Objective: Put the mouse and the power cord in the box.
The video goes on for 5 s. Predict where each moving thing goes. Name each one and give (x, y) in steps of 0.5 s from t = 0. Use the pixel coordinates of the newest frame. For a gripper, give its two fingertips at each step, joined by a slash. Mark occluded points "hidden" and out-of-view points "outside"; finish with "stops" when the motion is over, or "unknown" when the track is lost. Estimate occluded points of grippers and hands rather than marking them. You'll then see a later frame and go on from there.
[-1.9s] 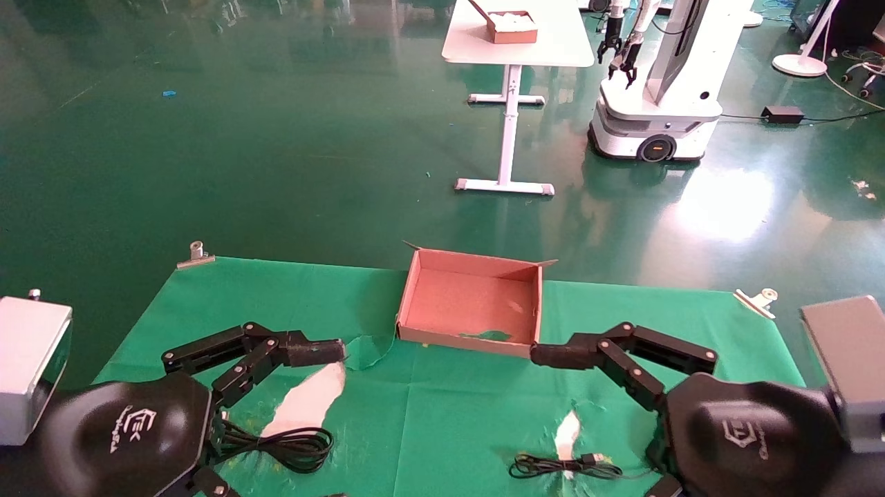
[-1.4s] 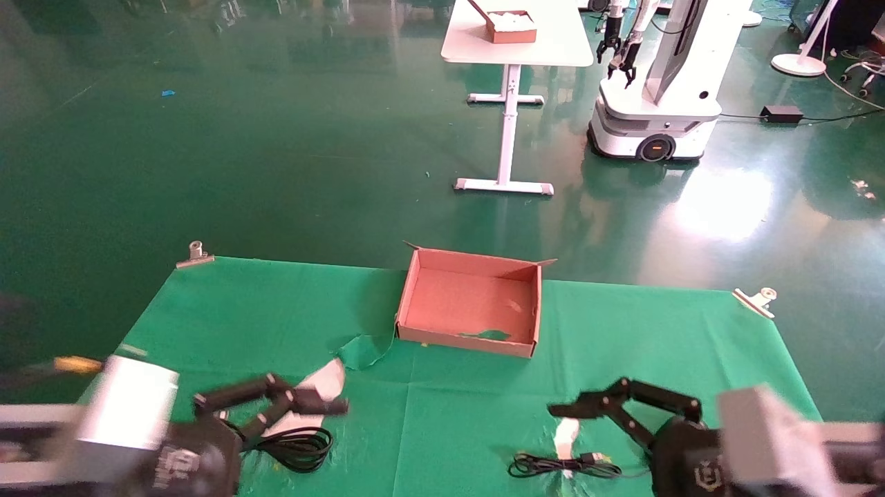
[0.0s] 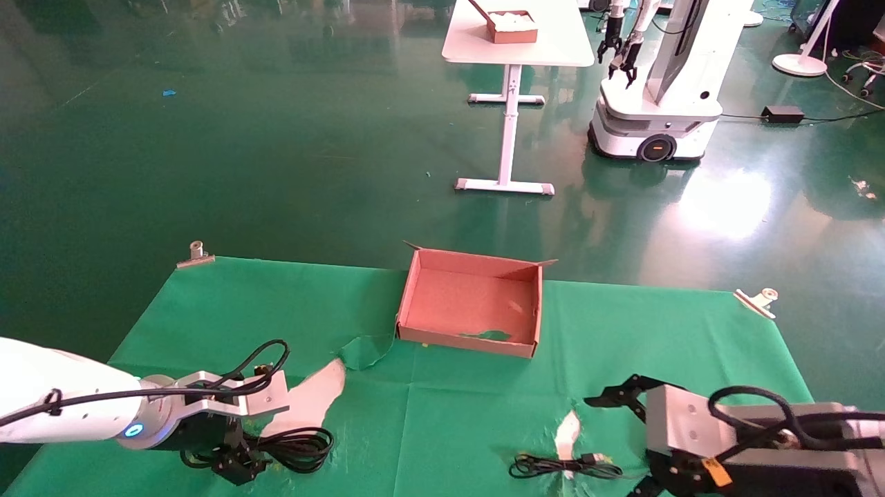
coiled black power cord: (259, 447) (259, 447) (259, 447) (259, 446) (260, 441) (260, 431) (259, 429) (312, 359) (389, 312) (455, 313) (476, 329)
black wired mouse: (678, 449) (678, 449) (678, 449) (678, 449) (678, 449) (678, 449) (678, 449) (663, 421) (675, 387) (709, 360) (633, 300)
robot's left gripper: (266, 461)/(262, 406) (264, 456)/(260, 403) (264, 455)/(260, 402) (264, 454)/(261, 403) (266, 449)/(263, 409) (267, 438)/(266, 419) (267, 433)/(267, 425) (306, 371)/(305, 363) (449, 289)/(448, 281) (460, 314)/(461, 306) (456, 312)/(457, 299)
robot's right gripper: (585, 481)/(590, 406) (584, 484)/(583, 416) (564, 466)/(558, 408) (565, 464)/(558, 407) (562, 462)/(556, 411) (558, 452)/(554, 422) (555, 441)/(554, 432) (558, 368)/(558, 364) (623, 264)/(624, 260) (679, 240)/(680, 236) (649, 232)/(650, 228)

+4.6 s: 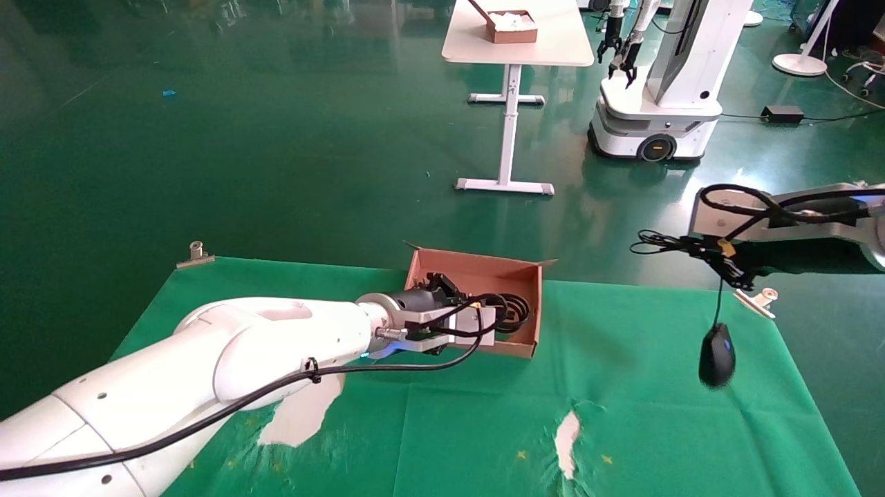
black wired mouse: (716, 355) (632, 298) (548, 288) (443, 280) (470, 295) stops
robot's left gripper: (460, 315)/(461, 307) (446, 306)/(447, 291) (347, 300)/(339, 269) (325, 329)/(311, 284) (323, 332)/(308, 284) (324, 332)/(310, 284) (324, 332)/(310, 284) (333, 358)/(316, 310) (364, 407)/(344, 358) (388, 434)/(368, 375) (379, 455)/(366, 371)
robot's right gripper: (679, 241)/(680, 237) (637, 225)/(638, 221) (518, 199)/(518, 195) (462, 248)/(462, 245) (473, 264)/(473, 259) (469, 279)/(472, 264) (461, 319)/(474, 282) (467, 343)/(491, 290) (493, 382)/(516, 307) (536, 467)/(544, 352) (540, 476)/(547, 356)

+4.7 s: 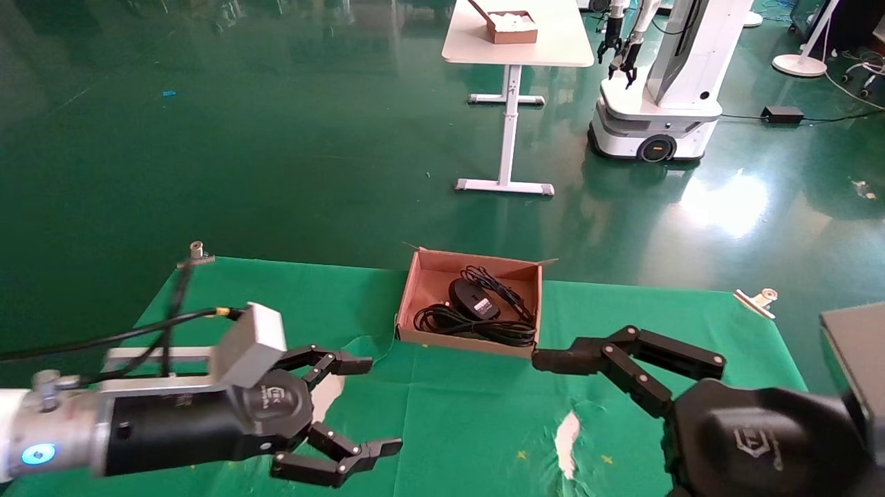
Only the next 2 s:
robot's left gripper: (390, 441)/(372, 375) (359, 472)/(351, 369) outside/(324, 372) (331, 496)/(330, 371) (333, 494)/(332, 371)

